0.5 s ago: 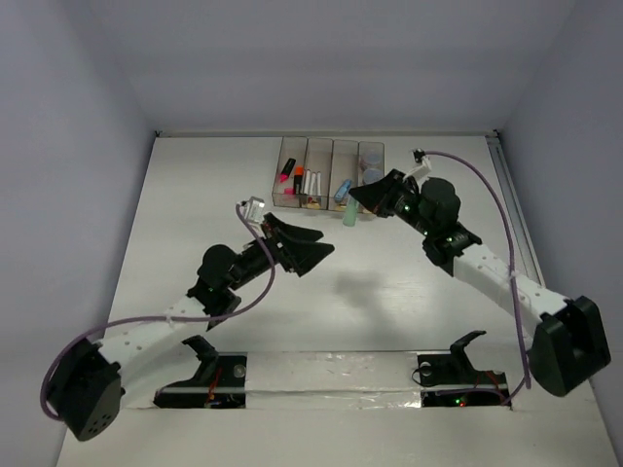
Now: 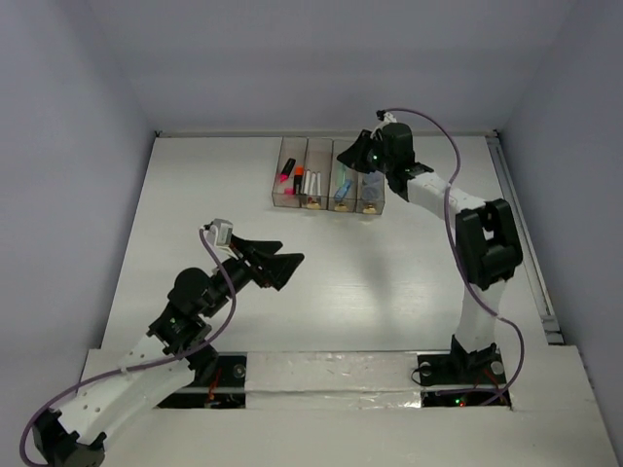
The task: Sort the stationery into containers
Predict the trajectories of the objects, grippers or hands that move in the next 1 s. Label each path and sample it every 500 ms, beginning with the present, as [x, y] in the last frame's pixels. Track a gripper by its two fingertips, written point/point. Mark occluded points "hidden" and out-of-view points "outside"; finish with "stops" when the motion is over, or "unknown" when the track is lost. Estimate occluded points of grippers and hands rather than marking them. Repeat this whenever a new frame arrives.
robot's left gripper: [281, 242]/[303, 254] [270, 247]/[295, 255] [233, 217]/[261, 225]
robot's right gripper: [340, 157]/[342, 157] [333, 157]/[354, 161] [396, 153]/[422, 148]

